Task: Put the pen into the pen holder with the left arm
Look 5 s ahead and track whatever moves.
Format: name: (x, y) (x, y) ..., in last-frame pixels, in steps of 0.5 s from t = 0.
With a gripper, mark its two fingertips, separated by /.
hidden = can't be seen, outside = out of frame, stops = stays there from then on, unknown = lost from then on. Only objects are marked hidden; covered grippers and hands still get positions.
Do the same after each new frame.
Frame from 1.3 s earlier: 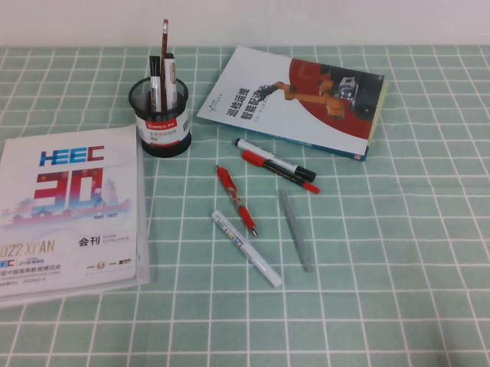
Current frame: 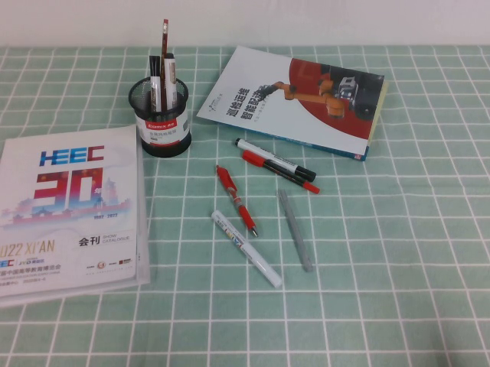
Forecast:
robot's left gripper: outside outside (1, 245)/(1, 245) (149, 207)/(149, 207) (242, 243)/(242, 243) (250, 254)/(250, 254) (244, 261)/(244, 261) (244, 229)/(234, 247) (243, 239)/(232, 256) (242, 250)/(237, 259) (241, 254)/(238, 260)

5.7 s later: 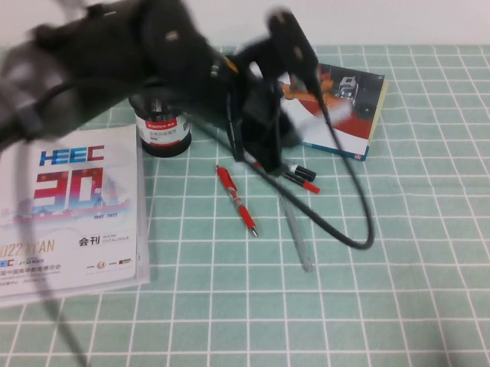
white marker pen: (295, 131) (204, 44) (185, 55) (145, 47) (145, 53) (145, 58) (149, 71) (154, 95) stops
robot's left gripper: (291, 129)/(294, 137) (195, 69)/(204, 73) (176, 65)/(184, 68) (144, 39)/(152, 40) (147, 55)/(155, 56) (142, 60)/(149, 60) (138, 60)/(160, 62) (121, 27)/(134, 30) (33, 110)/(33, 110) outside outside

